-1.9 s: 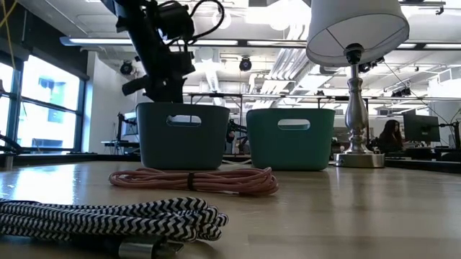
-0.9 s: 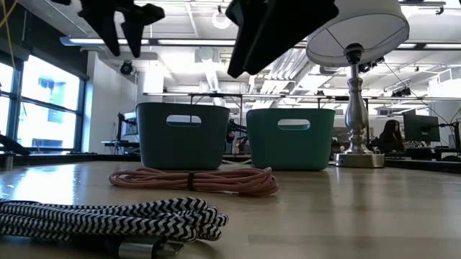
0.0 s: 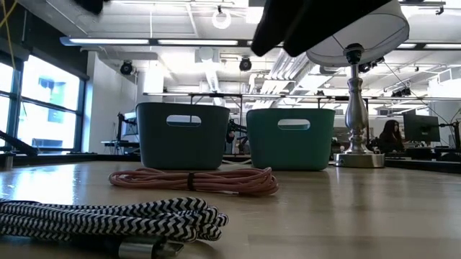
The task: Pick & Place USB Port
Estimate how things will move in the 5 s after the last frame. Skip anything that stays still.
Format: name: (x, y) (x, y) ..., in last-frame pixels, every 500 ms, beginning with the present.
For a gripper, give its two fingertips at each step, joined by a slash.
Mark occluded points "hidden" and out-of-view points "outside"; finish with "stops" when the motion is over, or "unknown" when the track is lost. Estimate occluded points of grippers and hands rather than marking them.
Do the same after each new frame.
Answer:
pink coiled cable: (193, 181) (193, 181) (193, 180) (193, 181) (220, 130) (258, 52) hidden hidden hidden hidden hidden
robot's left gripper: (104, 17)/(63, 3) (152, 132)/(125, 137) (155, 140)/(126, 141) (148, 180)/(121, 187) (149, 170)/(149, 170) (216, 27)/(216, 27) outside outside outside outside outside
robot's right gripper: (282, 51)/(255, 52) (311, 46)/(278, 49) (328, 53)/(291, 53) (327, 51)/(291, 53) (325, 27)/(296, 21) outside outside outside outside outside outside

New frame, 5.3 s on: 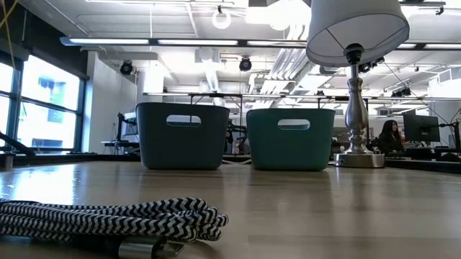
pink coiled cable: hidden hidden hidden hidden hidden hidden hidden (296, 37) (291, 70) hidden hidden
robot's left gripper: outside outside outside outside outside outside outside outside outside outside/(189, 2) (142, 23)/(109, 13)
robot's right gripper: outside outside outside outside outside outside outside (287, 33)/(288, 33) (286, 75)/(290, 75) (280, 75)/(291, 77) (269, 45)/(274, 50)

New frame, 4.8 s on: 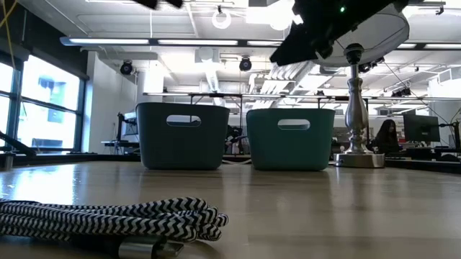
black-and-white braided cable: (108, 224) (108, 224) (108, 224) (108, 224) (108, 224) (108, 224) (108, 224) (108, 224) (108, 224) (113, 221) (176, 169)
robot's left gripper: (179, 7)/(161, 10) (107, 58)/(68, 40) (47, 118)/outside (39, 166)/outside (33, 168)/outside (37, 141)/outside (71, 147)/(30, 131) (81, 149)/(18, 124) (66, 215)/outside (86, 224)/(36, 247) (157, 183)/(155, 185)
robot's right gripper: (270, 60)/(277, 64) (274, 32)/(276, 39) outside/(287, 14) outside outside outside outside outside outside outside outside

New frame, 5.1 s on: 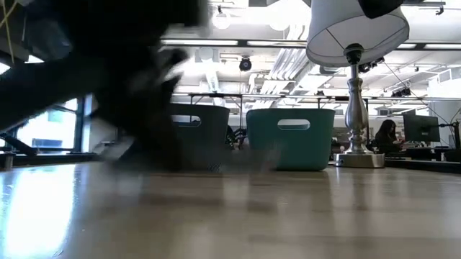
black-and-white braided cable: (189, 158) hidden (186, 43) hidden hidden hidden hidden hidden hidden hidden hidden
robot's left gripper: (172, 151)/(171, 153) (209, 1)/(209, 2) (184, 43)/(184, 43) (186, 115)/(186, 116) (176, 91)/(176, 83) (172, 22)/(168, 18) outside outside (106, 27)/(96, 30) (115, 9)/(103, 10) (112, 13)/(97, 12)
robot's right gripper: outside outside/(359, 6) outside/(356, 22) (389, 2)/(355, 27) (369, 18)/(343, 29) (316, 39)/(315, 38) (305, 42)/(305, 42) (338, 17)/(338, 17) (369, 4)/(369, 4) (368, 36)/(368, 36) (374, 45)/(374, 45)

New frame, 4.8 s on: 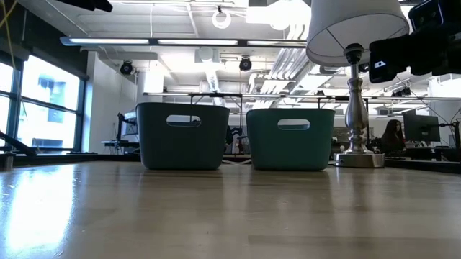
robot's left gripper: (112, 10)/(98, 9) (114, 18)/(99, 19) (115, 20)/(100, 22) (115, 20)/(100, 22) (116, 20)/(100, 22) (120, 14)/(106, 16) outside (83, 10)/(55, 1) outside outside (102, 35)/(81, 37)
robot's right gripper: (371, 45)/(371, 45) (375, 60)/(375, 60) (370, 83)/(370, 83) (366, 85)/(366, 85) (371, 57)/(370, 57) (372, 50)/(372, 50) stops

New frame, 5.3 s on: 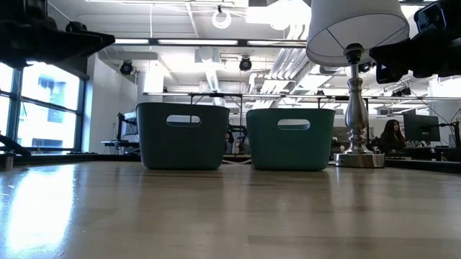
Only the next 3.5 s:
robot's left gripper: (113, 41)/(100, 44) (109, 50)/(92, 46) (109, 56)/(102, 55) (105, 55)/(105, 55) (101, 54)/(101, 54) stops

